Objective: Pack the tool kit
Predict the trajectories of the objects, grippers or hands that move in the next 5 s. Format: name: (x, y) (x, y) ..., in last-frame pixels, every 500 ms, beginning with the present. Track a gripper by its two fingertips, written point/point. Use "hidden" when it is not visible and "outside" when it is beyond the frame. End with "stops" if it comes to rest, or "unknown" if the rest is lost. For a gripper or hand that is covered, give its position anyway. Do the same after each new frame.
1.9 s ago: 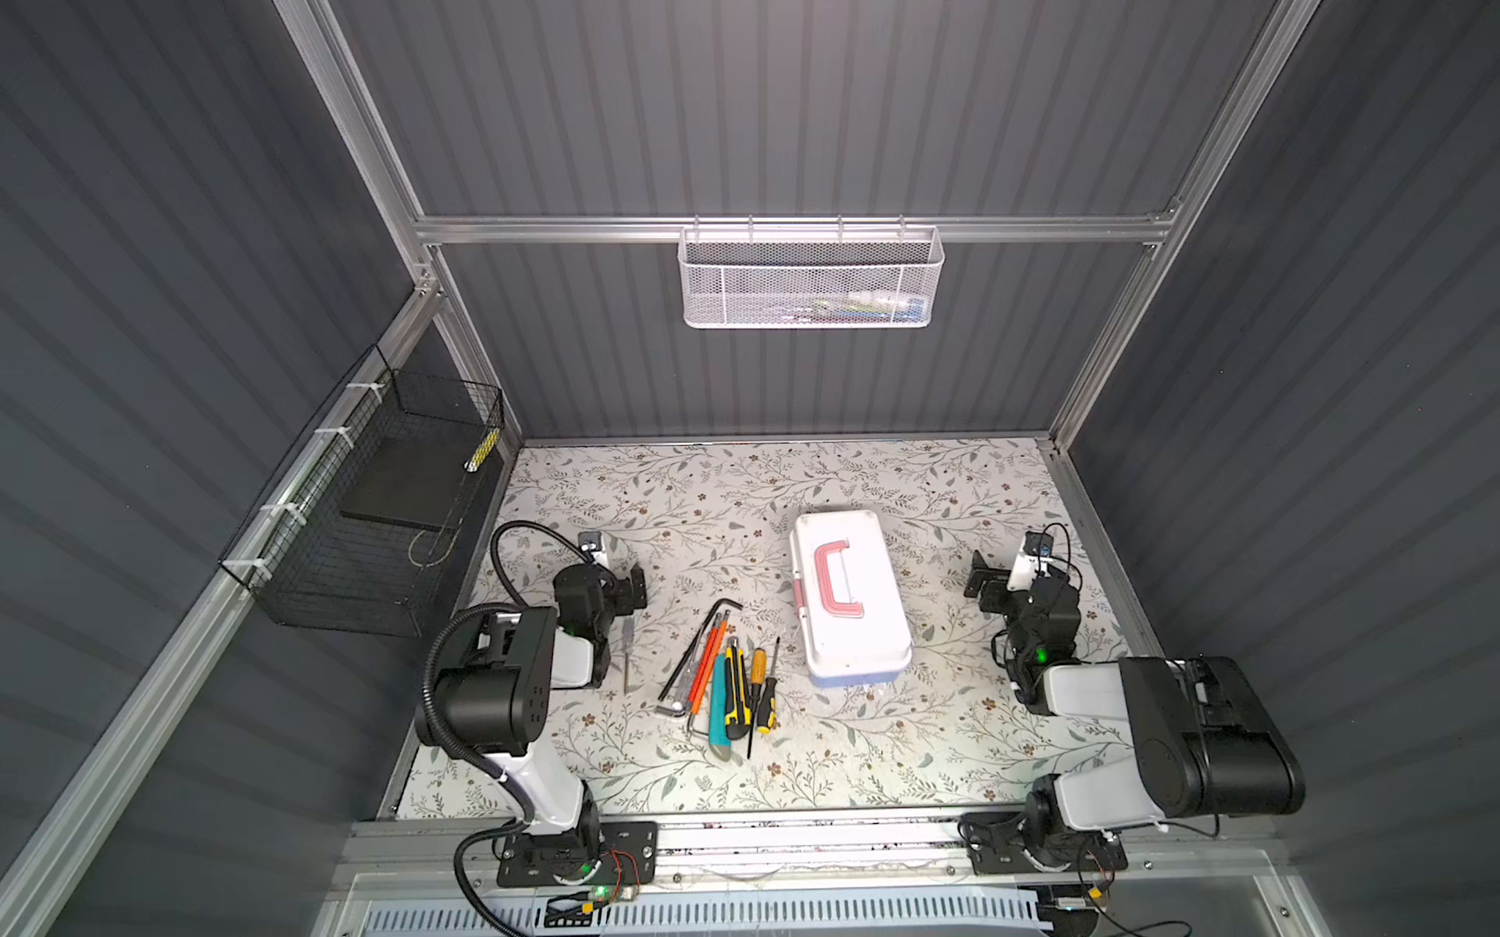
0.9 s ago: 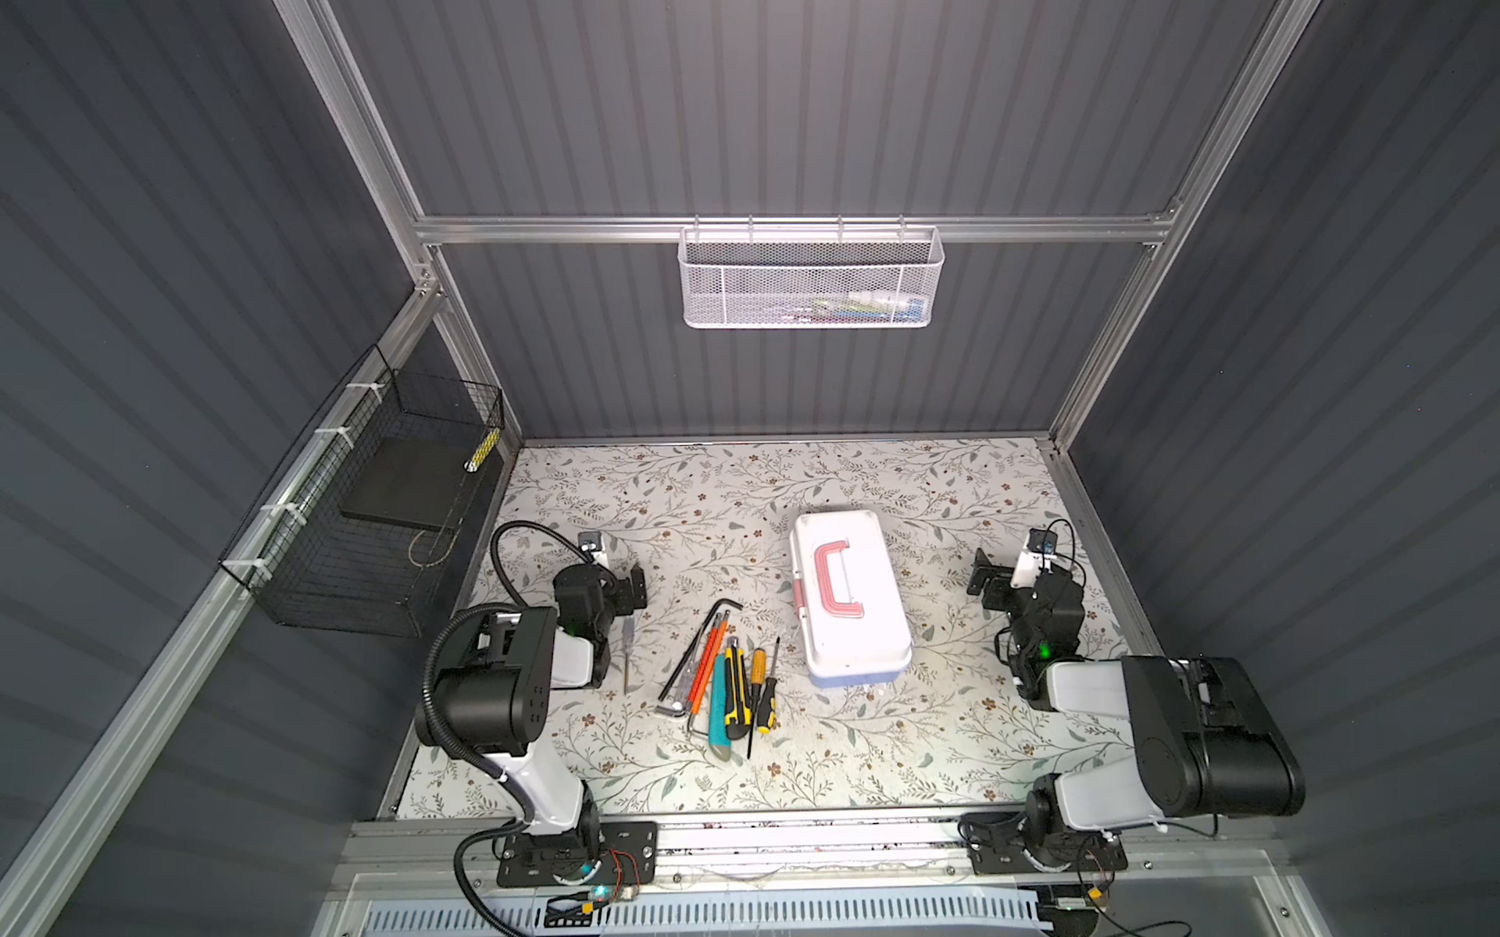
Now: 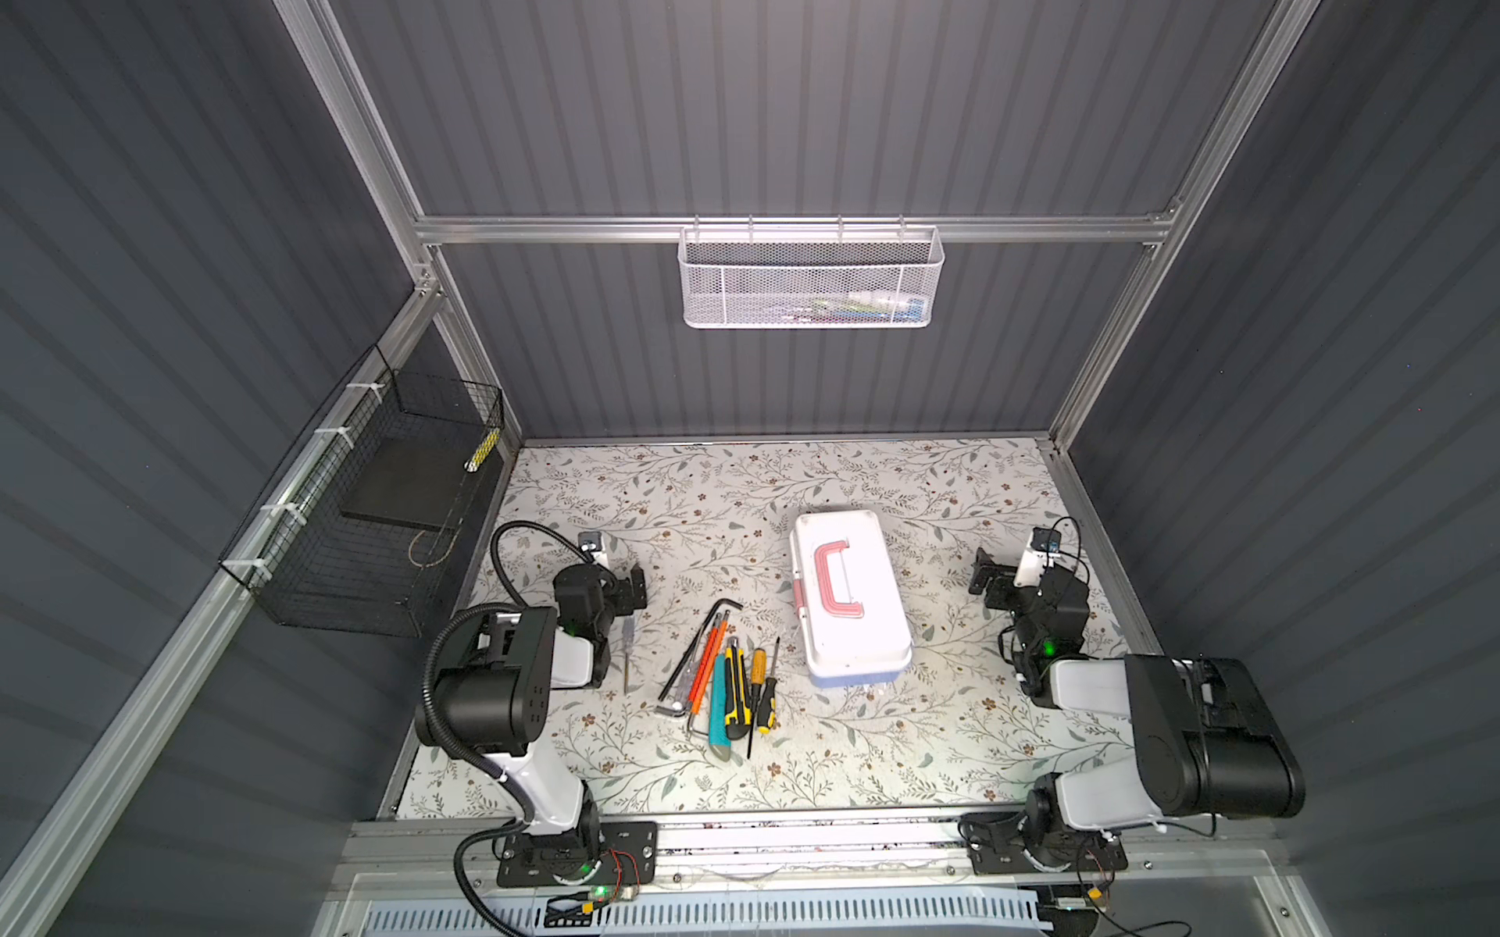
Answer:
white and blue toolbox with pink handle: (848, 595) (848, 595) (848, 595) (848, 595) (848, 595) (848, 595) (848, 595) (854, 615) (858, 629) stops
robot's left gripper: (583, 570)/(637, 567) (608, 521)/(659, 511) (699, 598)/(741, 587) (734, 611)/(773, 602) (746, 604)/(782, 595) (766, 603)/(803, 596) (764, 601)/(803, 593) (762, 601)/(804, 596) (766, 604)/(810, 602) (762, 624)/(807, 627) (766, 634)/(813, 642)
robot's right gripper: (978, 551)/(1036, 558) (955, 489)/(1014, 490) (859, 575)/(901, 570) (811, 590)/(849, 586) (799, 590)/(837, 587) (795, 594)/(833, 592) (800, 588)/(831, 592) (808, 596)/(826, 601) (836, 587)/(858, 591) (822, 608)/(861, 614) (820, 604)/(865, 616)

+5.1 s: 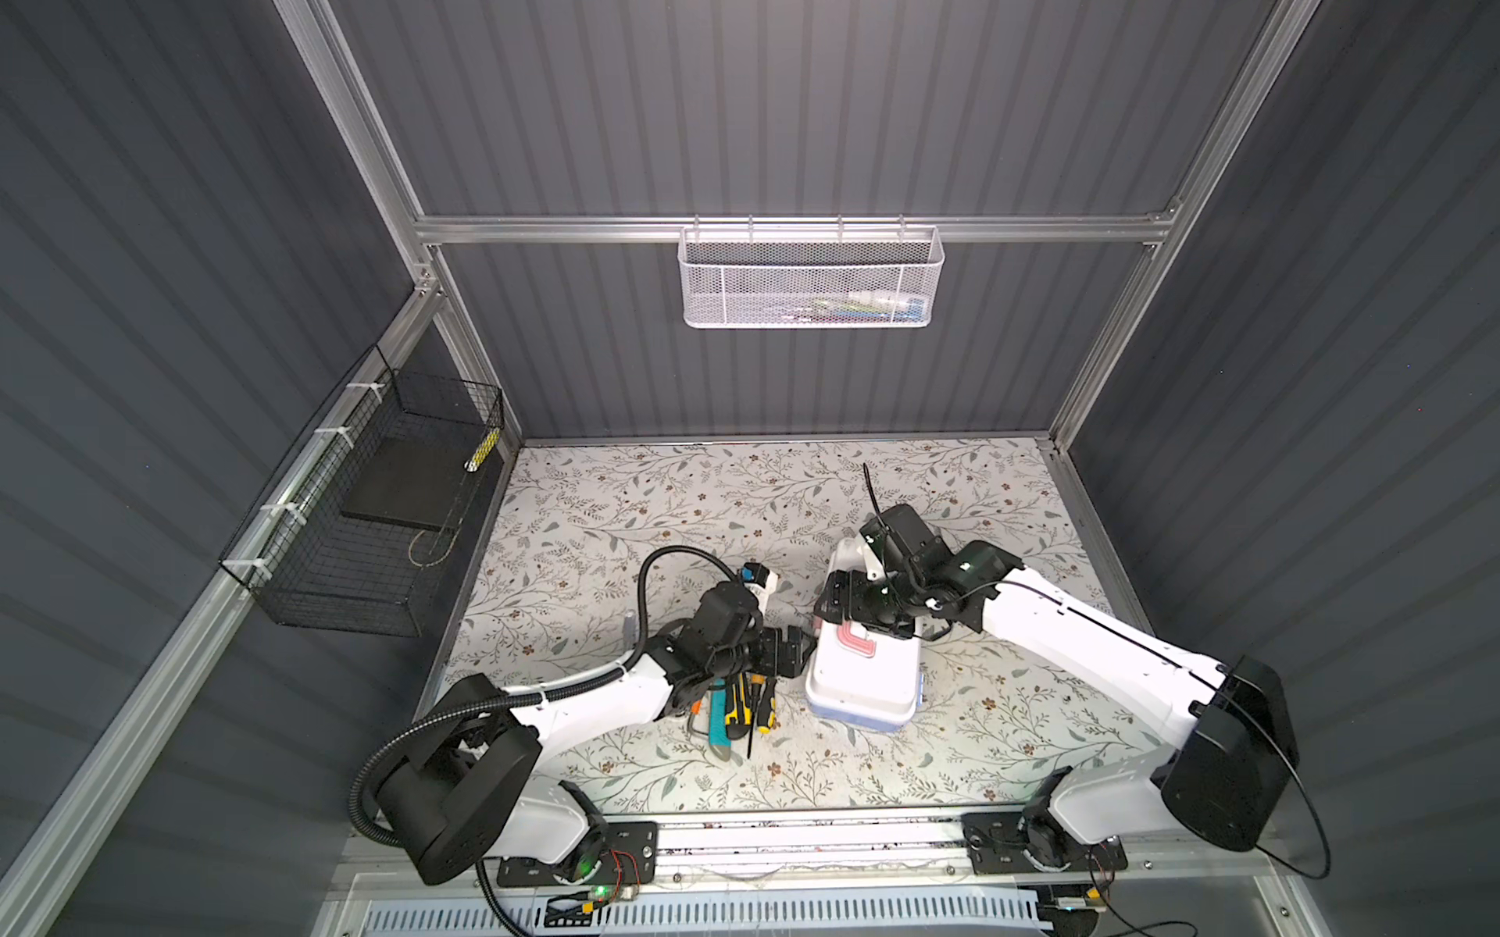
robot's left gripper: (768, 635)/(815, 643) (768, 634)/(816, 645) (767, 636)/(815, 647) (761, 632)/(810, 640) (752, 626)/(805, 632) (728, 635)/(784, 639) (732, 627)/(787, 630) (720, 637)/(777, 640) (717, 632)/(774, 634) stops
robot's right gripper: (816, 609)/(862, 620) (812, 604)/(860, 616) (804, 602)/(851, 616) (804, 599)/(833, 615) (828, 606)/(842, 616) (859, 609)/(870, 616) (836, 594)/(881, 591) (826, 604)/(876, 588) (850, 615)/(889, 601) (870, 616)/(897, 611) (861, 615)/(878, 614)

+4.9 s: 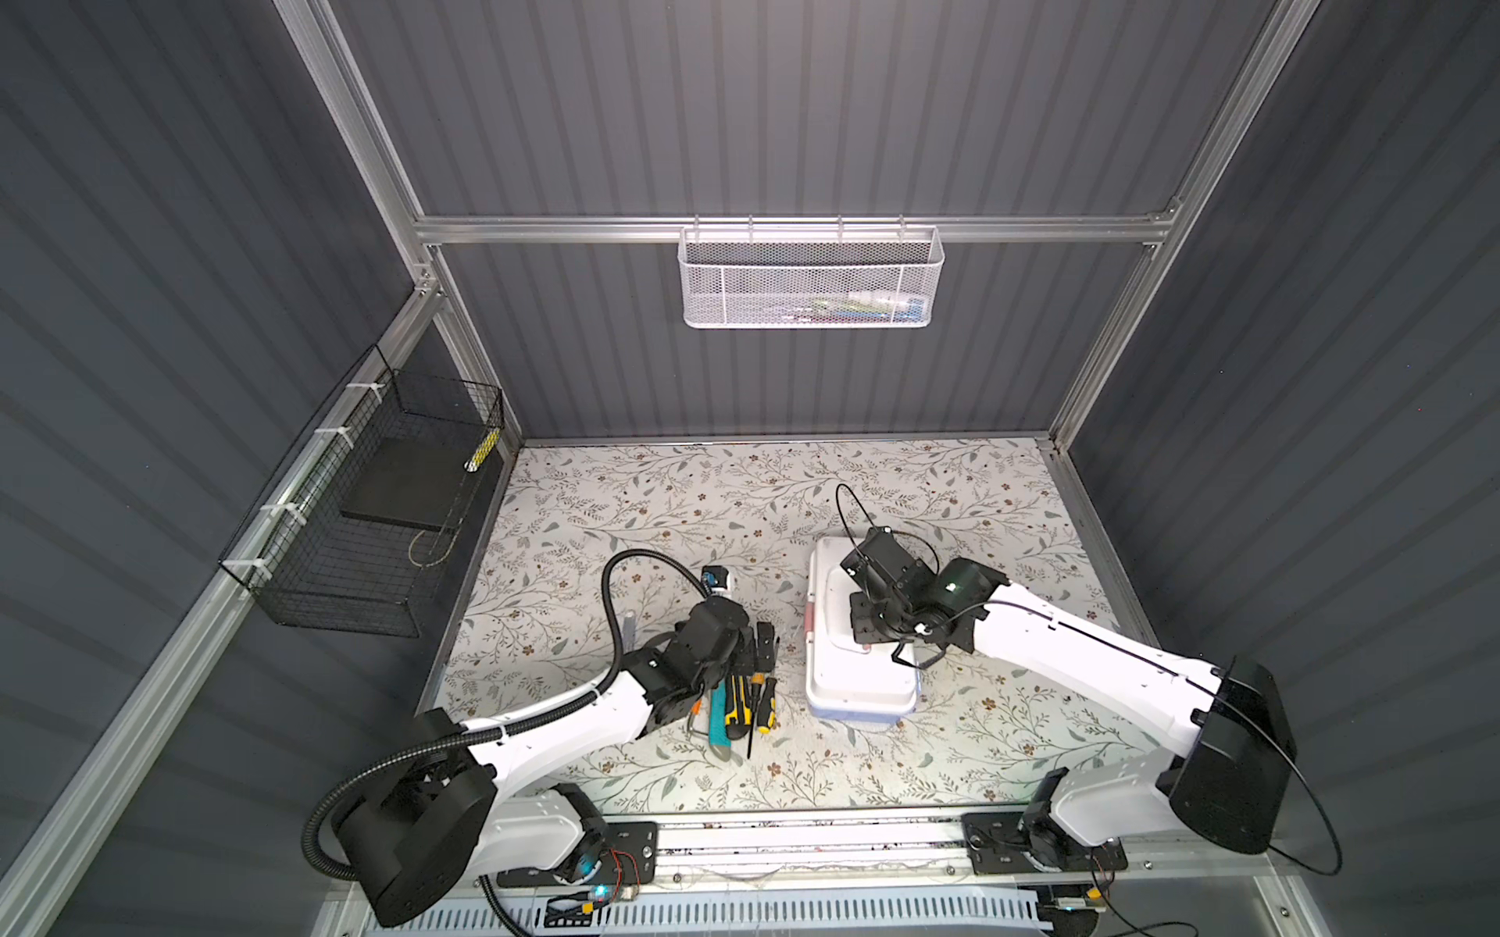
robot's left gripper: (716, 629)/(772, 631) (715, 625)/(772, 626) (727, 606)/(785, 608) (757, 593)/(813, 601) (794, 580)/(849, 582) (817, 583)/(871, 575) (835, 589)/(889, 582) (848, 571)/(904, 567) (845, 584)/(902, 577) (852, 591)/(907, 580) (877, 585)/(924, 573)
robot's right gripper: (861, 616)/(879, 615) (873, 611)/(879, 611) (852, 610)/(857, 611) (883, 603)/(885, 606) (922, 624)/(925, 626) (925, 621)/(929, 623) (926, 621)/(930, 622) (925, 619)/(929, 621) (925, 618)/(928, 620) (922, 616)/(926, 618) (916, 609)/(921, 610)

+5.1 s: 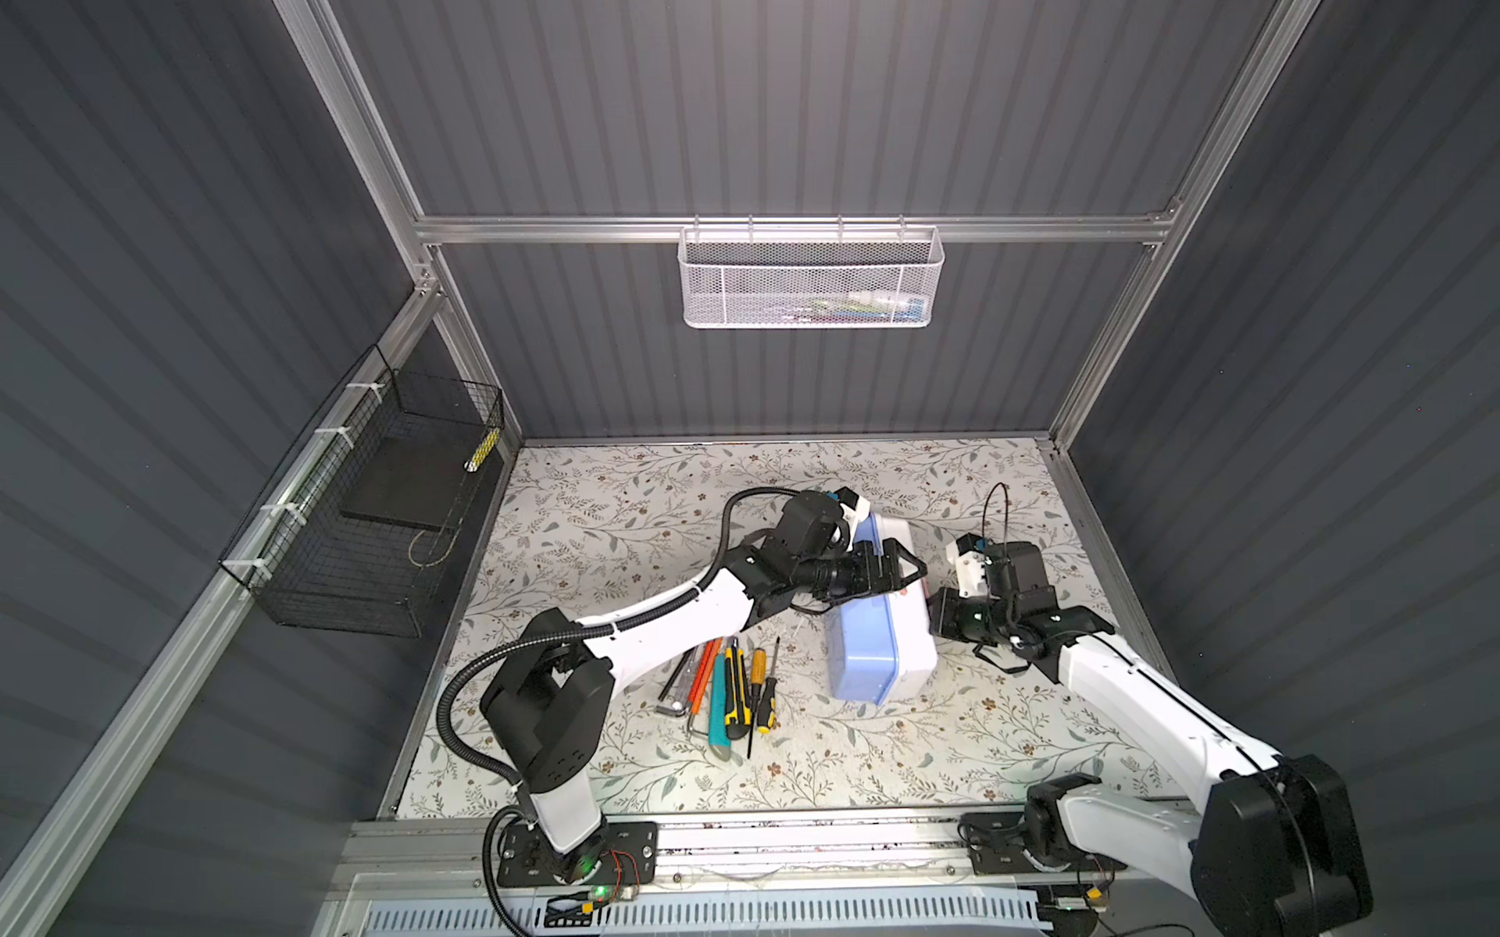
robot's left gripper: (880, 585)/(927, 572) (855, 577)/(908, 574) (786, 574)/(834, 572) (763, 602)/(799, 601) (778, 617)/(807, 617) (792, 618)/(819, 618) stops
robot's right gripper: (916, 610)/(921, 611) (927, 602)/(932, 603) (904, 595)/(909, 596) (906, 588)/(910, 590) (916, 591)/(919, 593) (917, 591)/(919, 593) (917, 590)/(919, 593) (927, 584)/(928, 587) (943, 584)/(944, 587) (956, 595)/(956, 598) (956, 595)/(956, 598)

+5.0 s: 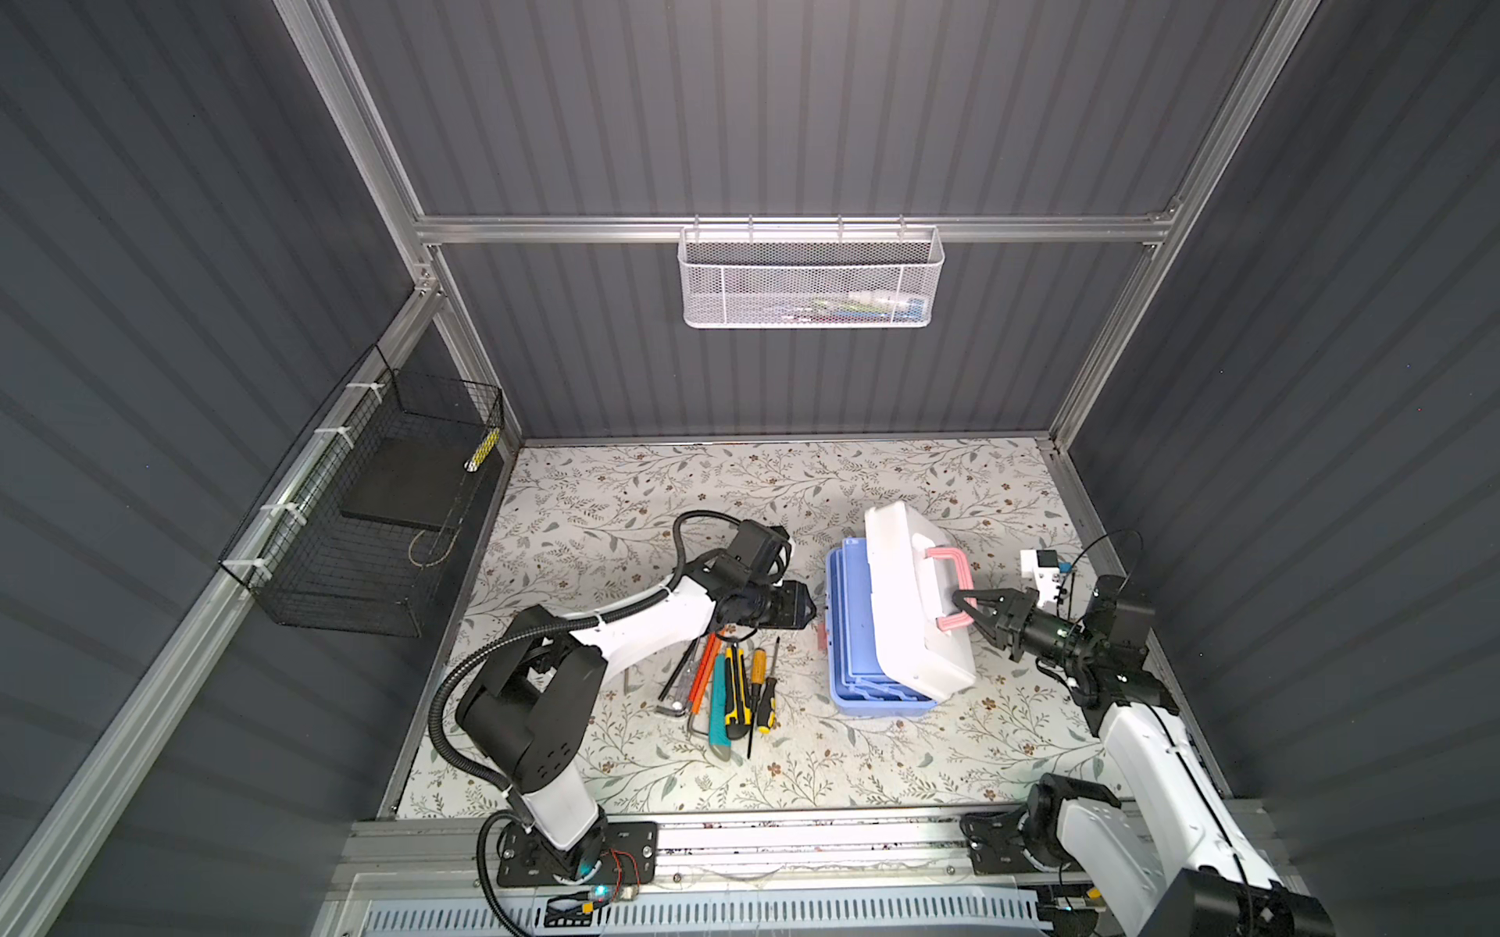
white and blue toolbox with pink handle: (900, 611) (900, 611) (900, 611) (900, 611) (901, 611) (904, 611) (909, 611) (920, 630) (922, 642) (921, 644) (925, 625)
robot's left gripper: (788, 611)/(814, 612) (800, 609)/(826, 609) (807, 618)/(832, 618) (809, 620)/(833, 620) (805, 614)/(828, 615) (811, 612)/(827, 613) (815, 612)/(828, 613) (817, 611)/(828, 610) (817, 610)/(827, 610) (812, 618)/(824, 618) (820, 632)/(837, 633)
robot's right gripper: (955, 595)/(956, 598) (956, 594)/(956, 598) (955, 595)/(956, 598) (955, 596)/(955, 599) (970, 593)/(971, 597) (988, 602)/(993, 610) (1002, 598)/(1012, 613) (1024, 585)/(1038, 597) (987, 611)/(1009, 620) (974, 609)/(998, 618) (947, 566)/(970, 574)

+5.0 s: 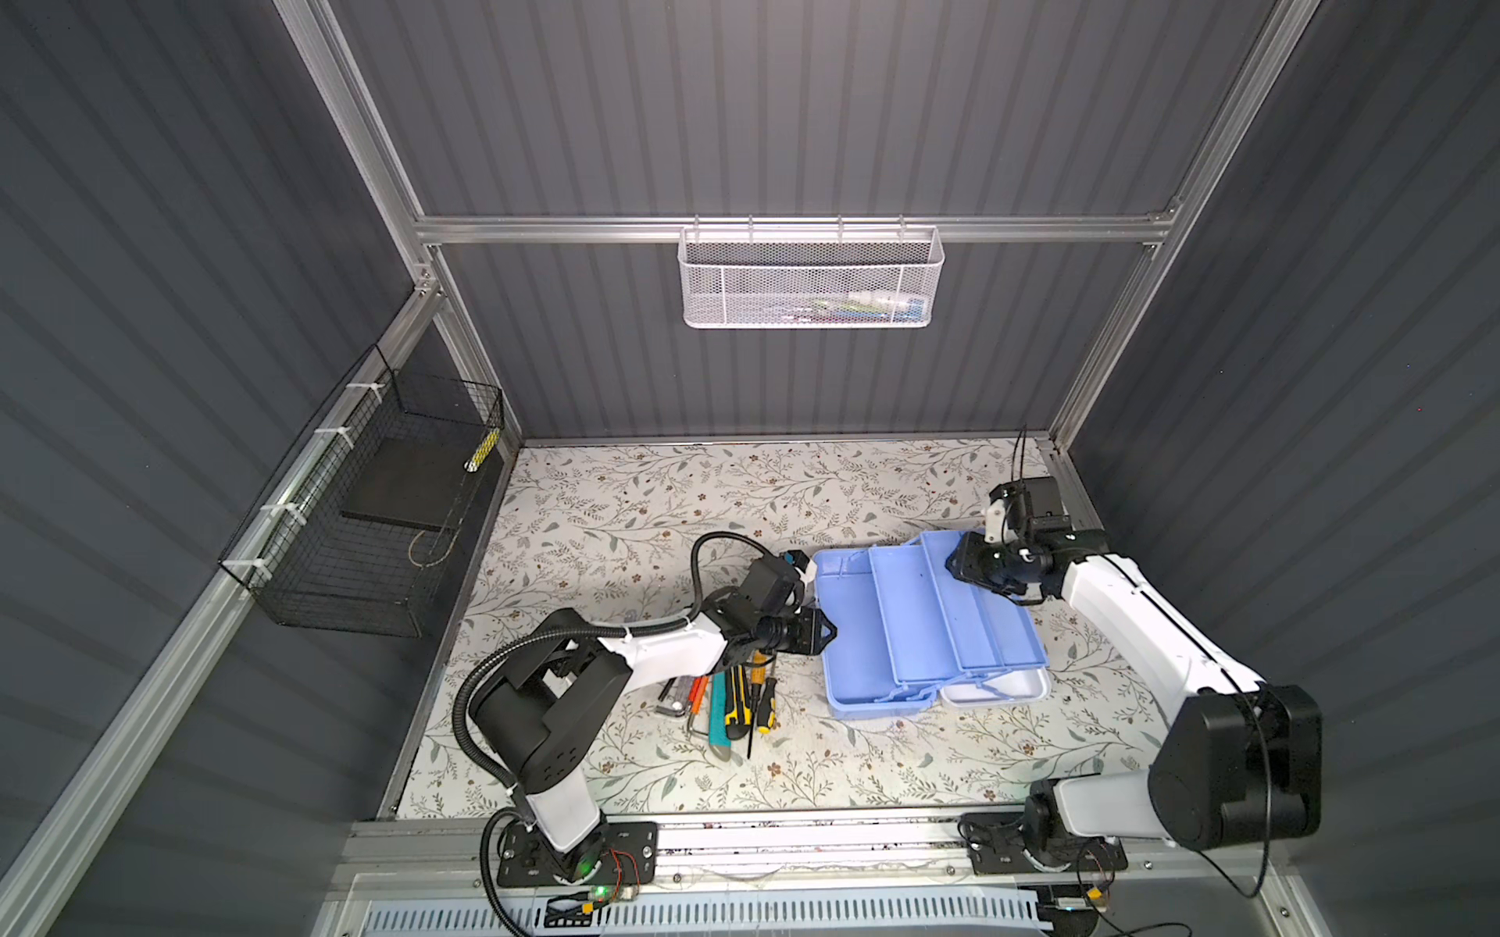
robot's left gripper: (820, 632)/(837, 633) (797, 614)/(848, 622) (656, 564)/(717, 558) (586, 622)/(649, 607) (592, 624)/(654, 613) (606, 619)/(667, 610) stops
robot's right gripper: (945, 563)/(968, 571) (954, 544)/(979, 550) (837, 610)/(861, 604) (767, 679)/(789, 670) (759, 694)/(782, 685) (756, 696)/(778, 688) (769, 696)/(784, 690) (773, 696)/(802, 685) (780, 710)/(810, 697) (783, 707)/(801, 699) (785, 691)/(797, 685)

